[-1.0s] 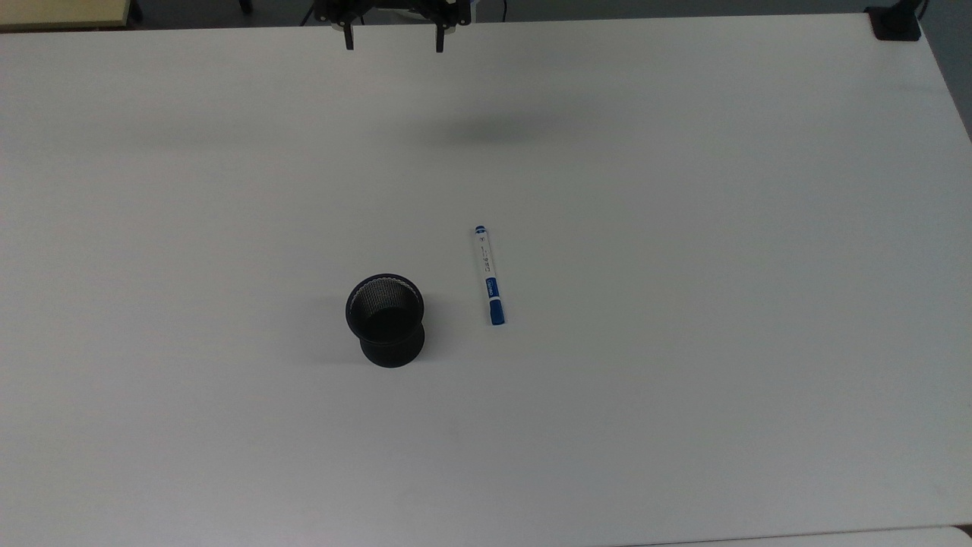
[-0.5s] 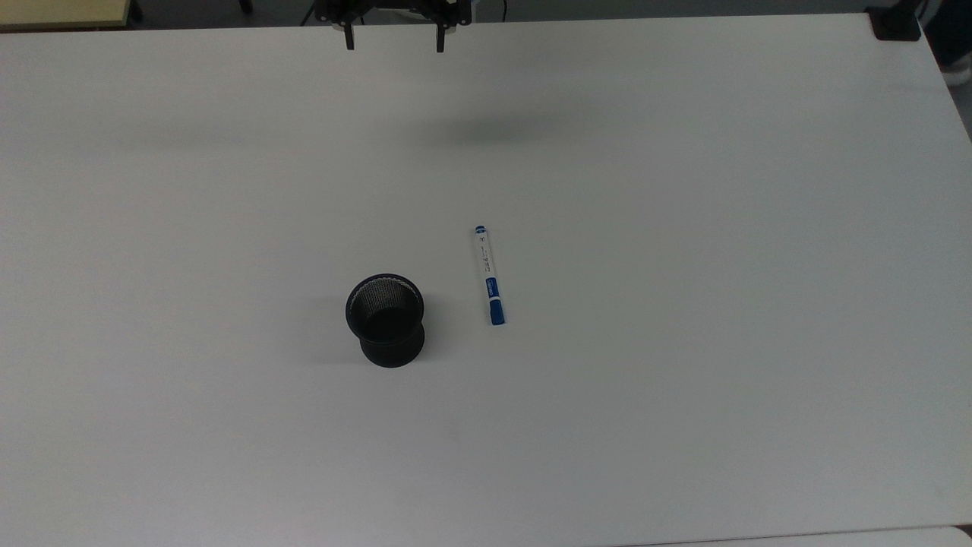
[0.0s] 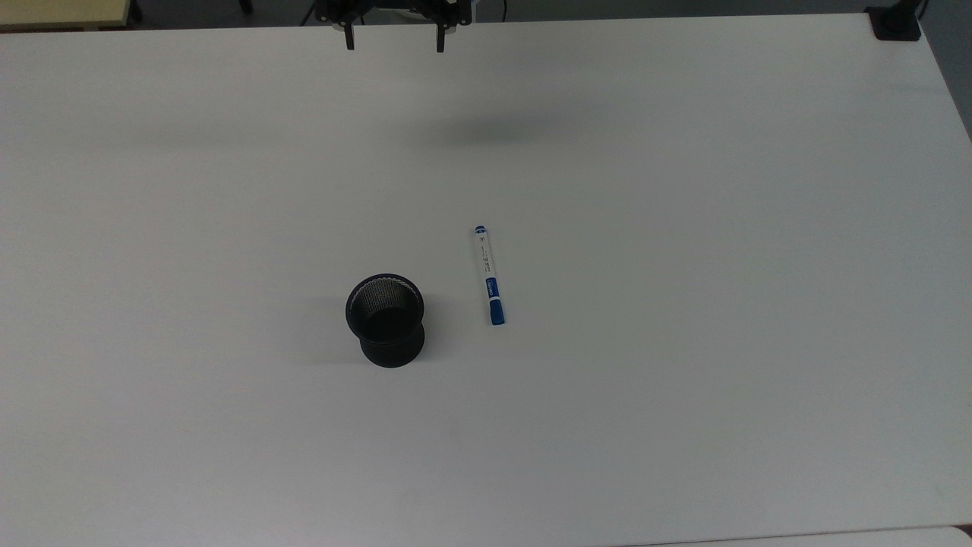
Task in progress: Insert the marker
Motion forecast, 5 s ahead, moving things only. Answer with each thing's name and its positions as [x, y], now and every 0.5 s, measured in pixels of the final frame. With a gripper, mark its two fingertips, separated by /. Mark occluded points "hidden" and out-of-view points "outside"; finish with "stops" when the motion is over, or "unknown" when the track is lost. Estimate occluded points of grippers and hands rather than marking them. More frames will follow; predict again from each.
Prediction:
blue and white marker: [489, 275] [489, 275] [489, 275] [489, 275] [489, 275] [494, 277] [498, 282] [480, 272] [417, 280] [372, 303] [374, 325]
gripper: [356, 44]/[436, 46] [359, 80]/[439, 81] [393, 167]/[469, 163] [444, 263]/[513, 260] [462, 295]/[521, 297] [482, 308]/[504, 309] [487, 312]/[500, 312] [483, 305]/[497, 306] [400, 309]/[415, 312] [357, 335]/[372, 339] [359, 354]/[374, 358]

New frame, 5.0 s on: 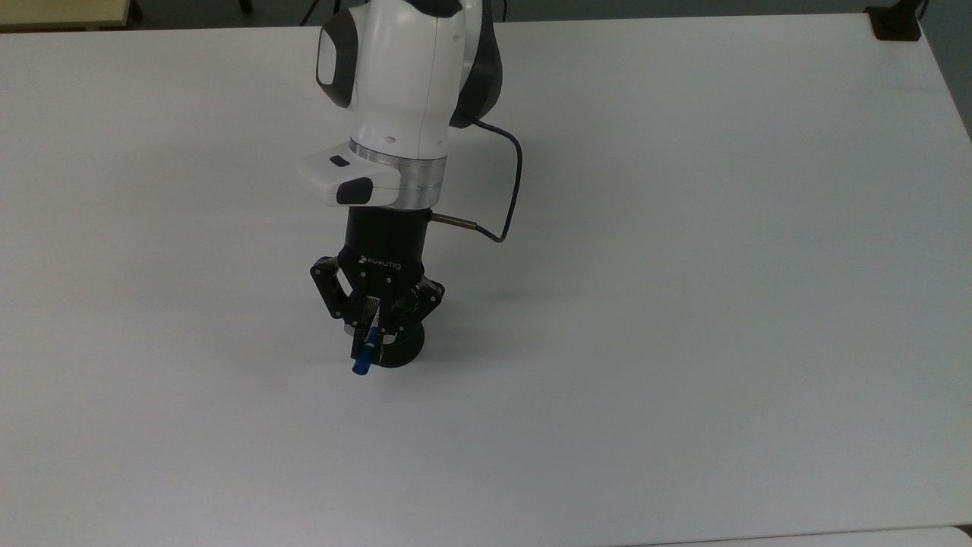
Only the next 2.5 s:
gripper: [359, 354]/[374, 358] [347, 345]/[404, 359] [386, 325]/[461, 342] [428, 220]/[509, 237] [407, 112]/[491, 117] [358, 52]/[442, 57]

